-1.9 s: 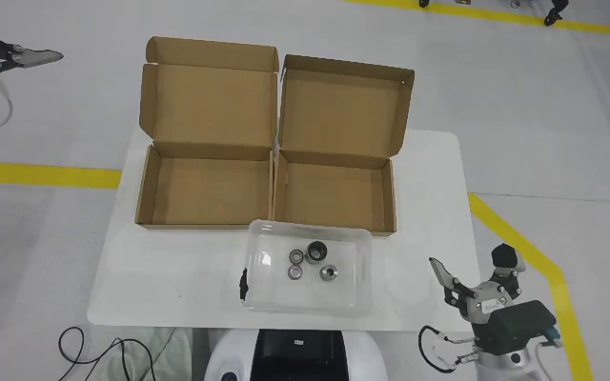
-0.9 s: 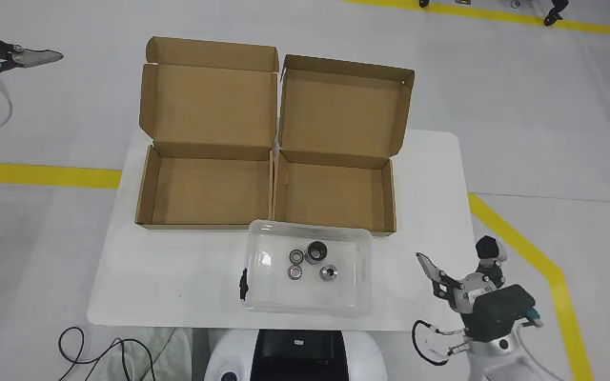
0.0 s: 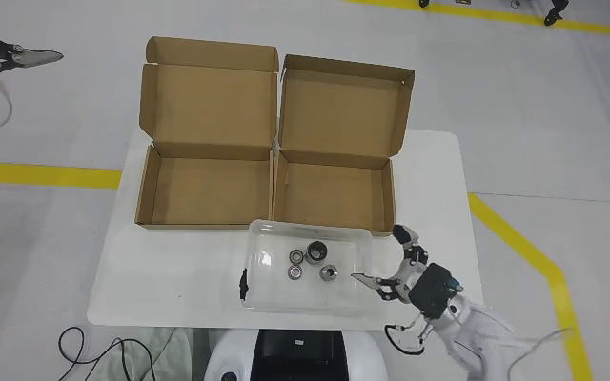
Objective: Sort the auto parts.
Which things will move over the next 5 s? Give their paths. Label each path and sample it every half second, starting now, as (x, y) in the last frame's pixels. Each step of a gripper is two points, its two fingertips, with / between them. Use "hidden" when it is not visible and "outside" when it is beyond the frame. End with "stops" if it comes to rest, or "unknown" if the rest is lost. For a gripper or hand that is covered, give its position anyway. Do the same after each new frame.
large dark splined cylinder: (316, 252) (316, 252) (316, 252) (316, 252) (316, 252) (316, 252) (316, 252) (316, 252) (316, 252) (311, 240) (304, 211)
robot's right gripper: (352, 277)/(396, 223) (340, 276)/(382, 223) (337, 278)/(377, 223) (309, 287)/(329, 223) (300, 279)/(313, 238) (306, 286)/(322, 241) (311, 278)/(327, 239) (309, 271)/(323, 238) (310, 260)/(317, 244) (306, 251)/(313, 235) (294, 227)/(302, 207)

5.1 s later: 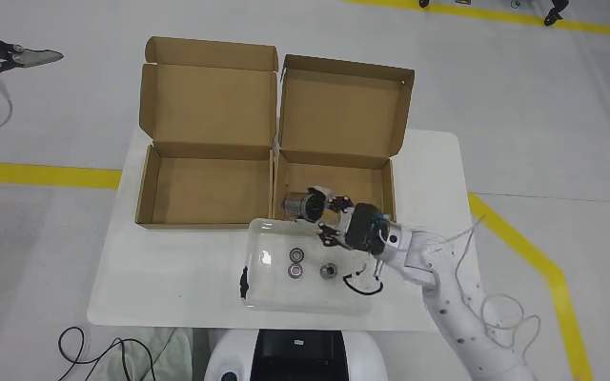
large dark splined cylinder: (303, 206) (336, 174) (349, 166) (347, 161) (345, 157) (316, 168) (303, 180) (306, 185) (309, 187) stops
robot's right gripper: (296, 219)/(304, 198) (335, 192)/(344, 165) (347, 188)/(359, 156) (345, 186)/(357, 154) (341, 181)/(354, 150) (307, 179)/(317, 158) (294, 189)/(303, 174) (299, 193)/(308, 180) (302, 189)/(310, 177) (302, 193)/(311, 181) (297, 201)/(322, 164)

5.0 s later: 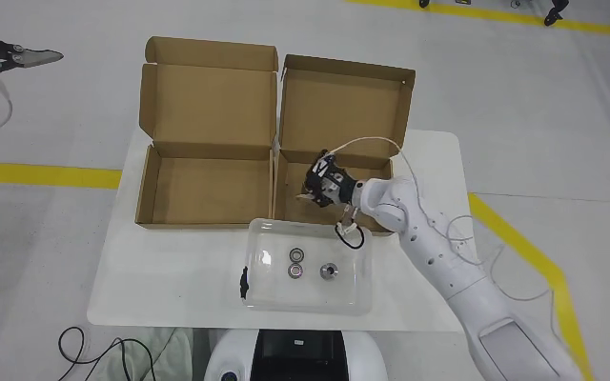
small silver cylinder: (329, 271) (329, 271) (329, 271) (329, 271) (329, 271) (329, 271) (329, 271) (329, 271) (328, 270) (326, 263) (322, 251)
robot's right gripper: (297, 201)/(322, 164) (299, 224)/(317, 166) (307, 249)/(320, 184) (307, 249)/(321, 184) (318, 272)/(329, 210) (327, 289)/(336, 239) (328, 286)/(335, 249) (326, 290)/(331, 254) (325, 283)/(328, 259) (323, 270)/(324, 262) (320, 258)/(322, 250)

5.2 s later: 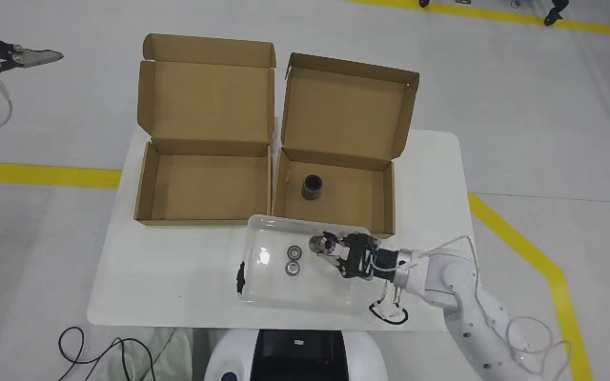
small silver cylinder: (319, 245) (319, 225) (328, 194) (345, 158) (345, 146) (324, 165) (332, 179) (341, 192) (338, 194) stops
robot's right gripper: (318, 252)/(320, 243) (317, 235)/(319, 225) (327, 202)/(330, 191) (350, 166)/(354, 151) (349, 157)/(353, 141) (323, 175)/(327, 164) (329, 190)/(334, 182) (336, 195)/(340, 189) (336, 196)/(340, 190) (330, 197)/(334, 192) (321, 209)/(341, 176)

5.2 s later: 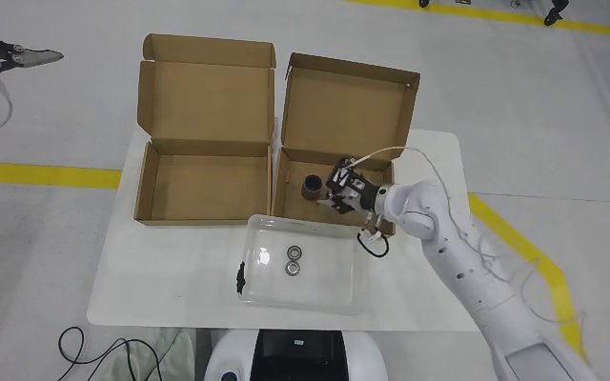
robot's right gripper: (317, 206)/(337, 171) (299, 238)/(312, 190) (289, 270)/(305, 204) (289, 270)/(304, 205) (282, 275)/(291, 232) (283, 276)/(289, 248) (284, 266)/(293, 240) (284, 263)/(293, 239) (288, 264)/(297, 241) (289, 261)/(295, 246) (287, 252)/(289, 245)

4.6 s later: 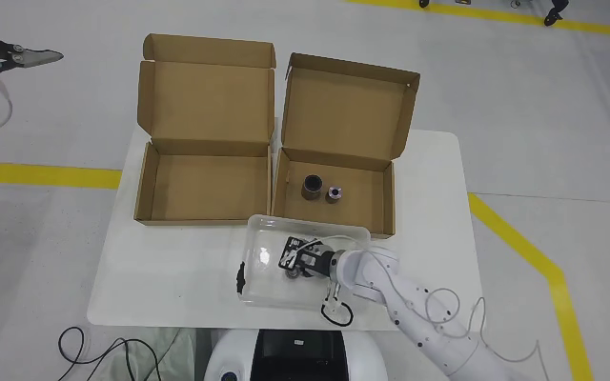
metal roller bearing: hidden (290, 245) (281, 233) (264, 218) (246, 176) (252, 171) (257, 166) (262, 174) (250, 184) hidden hidden
robot's right gripper: (290, 257)/(293, 250) (284, 251)/(287, 244) (277, 241)/(280, 233) (261, 228)/(263, 216) (243, 190)/(247, 176) (247, 174)/(251, 159) (254, 177)/(258, 164) (258, 182)/(262, 173) (245, 190)/(248, 182) (237, 197)/(239, 190) (233, 198)/(235, 191)

